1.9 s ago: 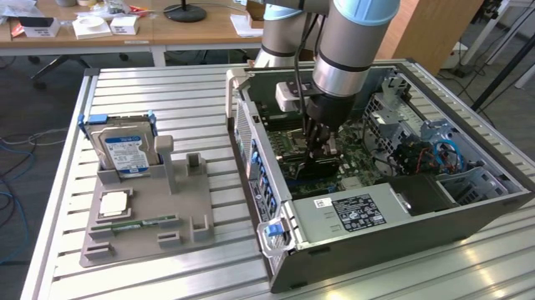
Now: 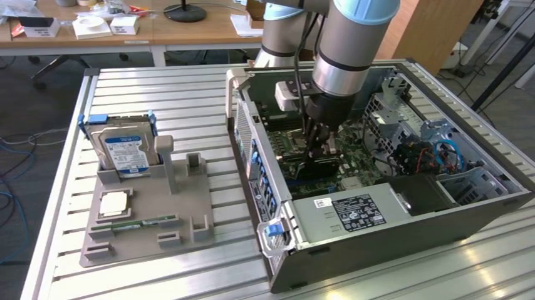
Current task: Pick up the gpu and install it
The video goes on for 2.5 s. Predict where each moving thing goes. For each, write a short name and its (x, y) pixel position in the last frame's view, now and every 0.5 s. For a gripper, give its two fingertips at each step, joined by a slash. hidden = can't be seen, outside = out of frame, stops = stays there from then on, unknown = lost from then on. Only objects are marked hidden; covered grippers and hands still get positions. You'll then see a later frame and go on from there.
gripper: (308, 159)/(308, 159) (309, 157)/(309, 157) (310, 153)/(310, 153) (313, 146)/(313, 146) (315, 140)/(315, 140) (316, 137)/(316, 137)

